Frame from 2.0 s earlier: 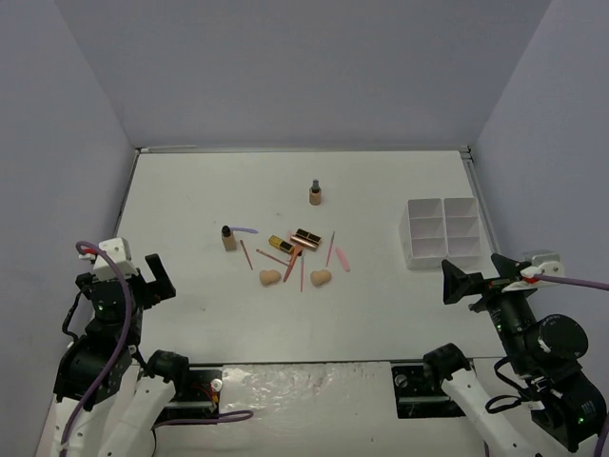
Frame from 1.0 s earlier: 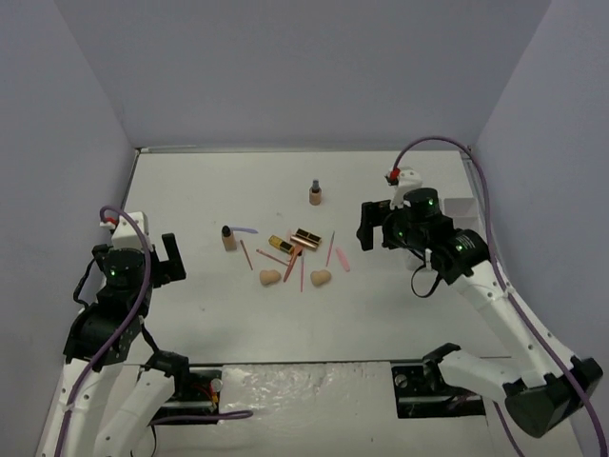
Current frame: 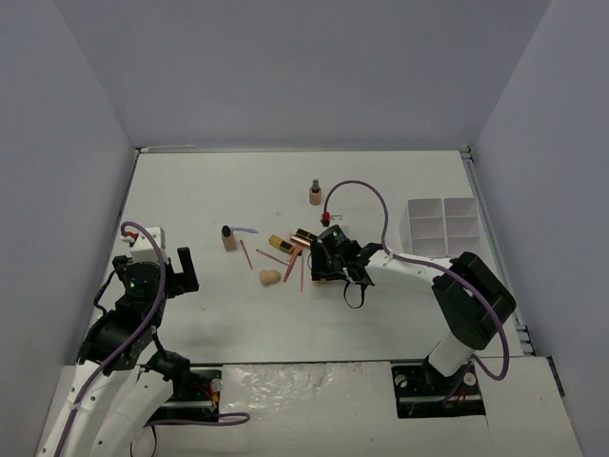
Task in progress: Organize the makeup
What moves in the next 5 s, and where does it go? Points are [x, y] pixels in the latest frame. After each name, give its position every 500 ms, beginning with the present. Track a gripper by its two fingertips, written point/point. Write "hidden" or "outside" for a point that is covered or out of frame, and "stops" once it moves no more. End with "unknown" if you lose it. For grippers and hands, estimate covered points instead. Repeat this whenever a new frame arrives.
beige makeup sponge: [321, 277] [330, 266] [355, 237] [435, 209] [454, 204] [455, 208] hidden hidden hidden hidden hidden
robot's right gripper: [314, 273]/[331, 272] [319, 272]/[324, 272] [330, 255]/[333, 254] [429, 207]/[433, 207] [456, 201]/[460, 201] [456, 202]/[460, 201] [447, 204]/[466, 203] [446, 199]/[471, 198] [333, 214]/[361, 206] [262, 286]/[283, 274] [257, 281]/[270, 275]

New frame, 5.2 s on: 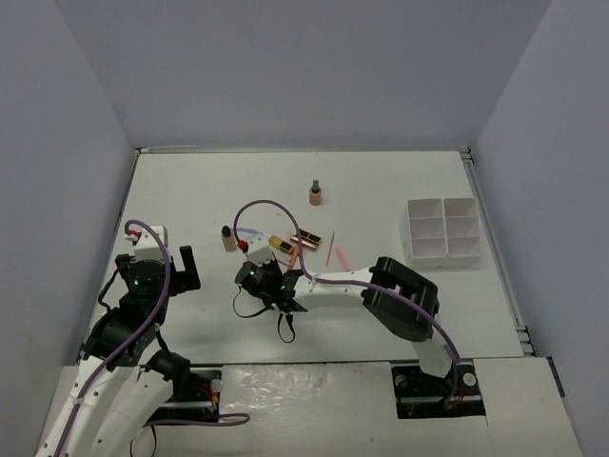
beige makeup sponge: hidden hidden [324, 207] hidden [456, 208] hidden hidden hidden hidden hidden hidden
robot's right gripper: [262, 279]/[271, 275] [270, 261]/[273, 259] [398, 188]/[401, 188] [455, 202]/[458, 202] [454, 207]/[458, 207] [448, 204]/[465, 203] [375, 193]/[393, 184] [320, 236]/[333, 223] [310, 236]/[321, 224] [306, 236]/[316, 225] [303, 239]/[312, 228]

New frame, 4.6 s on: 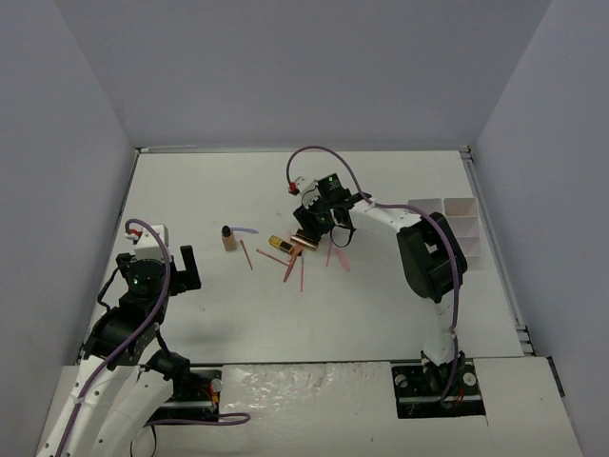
black lipstick with gold trim: [308, 235] [307, 237] [312, 229] [317, 221] [363, 202] [414, 197] hidden hidden hidden hidden hidden
rose gold lipstick tube: [304, 242] [304, 244] [304, 243] [304, 242] [306, 240] [307, 237] [310, 233] [312, 229] [315, 225] [318, 221] [320, 216]
robot's right gripper: [306, 236]/[315, 226] [303, 239]/[312, 228] [307, 240]/[314, 231] [312, 233]/[316, 228] [381, 194]/[389, 192] [413, 200]/[422, 202] [432, 201]/[438, 207] [430, 203]/[434, 210] [427, 204]/[431, 211] [425, 204]/[429, 212] [421, 200]/[430, 213]

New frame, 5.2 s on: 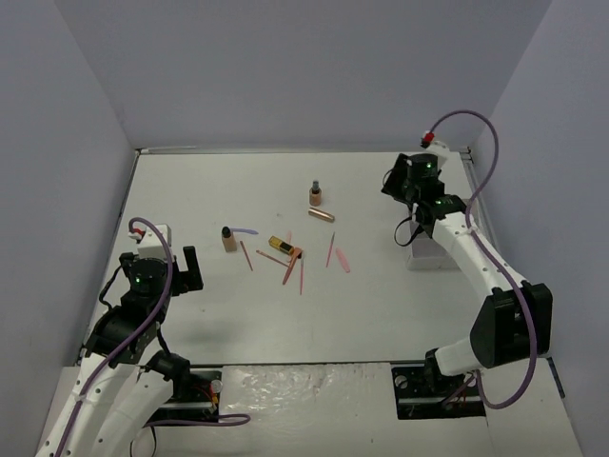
rose gold lipstick tube: [322, 214] [323, 209] [322, 210] [320, 214] [316, 226] [338, 193] hidden hidden hidden [422, 215] hidden
robot's right gripper: [388, 182]/[406, 189] [327, 206]/[346, 193] [319, 215]/[332, 203] [316, 222]/[324, 213] [312, 223]/[316, 219] [343, 194]/[351, 192] [426, 200]/[431, 206] [429, 207]/[433, 213] [429, 203]/[432, 210] [422, 195]/[432, 213] [314, 196]/[337, 189]

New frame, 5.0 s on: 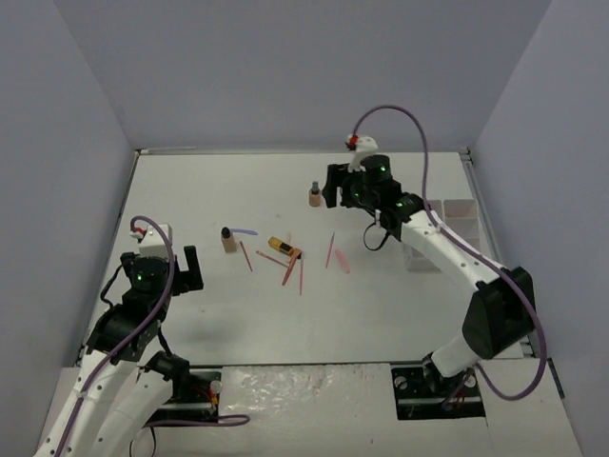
yellow-gold and black lipstick: [281, 245] [281, 245] [281, 245] [312, 222] [364, 185] hidden [426, 208] [423, 214] hidden [423, 215] [423, 215]
robot's right gripper: [323, 192]/[347, 187] [270, 244]/[283, 228] [274, 253]/[284, 239] [278, 248]/[282, 243] [341, 186]/[350, 185] [436, 209]/[441, 215] [430, 203]/[434, 210] [423, 197]/[431, 211] [378, 194]/[396, 201] [334, 248]/[351, 245] [337, 259]/[347, 256]

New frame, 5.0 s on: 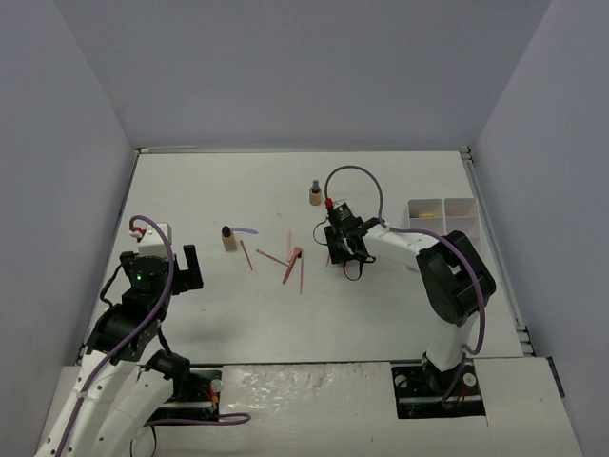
flat pink makeup tool: [343, 259] [343, 259] hidden [472, 220] [464, 221] hidden [461, 232] stops
robot's left gripper: [155, 268]/[194, 263] [155, 268]/[194, 263] [155, 268]/[194, 263] [154, 268]/[193, 263] [153, 268]/[192, 263] [153, 268]/[192, 263] [160, 268]/[199, 264] [202, 230]/[239, 227] [262, 238]/[293, 238] [280, 247]/[296, 246] [284, 252]/[292, 252]
robot's right gripper: [336, 259]/[348, 256] [347, 250]/[352, 249] [450, 205]/[455, 208] [476, 214]/[480, 218] [467, 212]/[472, 218] [456, 208]/[466, 218] [348, 212]/[364, 212] [325, 237]/[350, 233] [343, 239]/[378, 234] [353, 247]/[390, 242] [355, 253]/[391, 247]

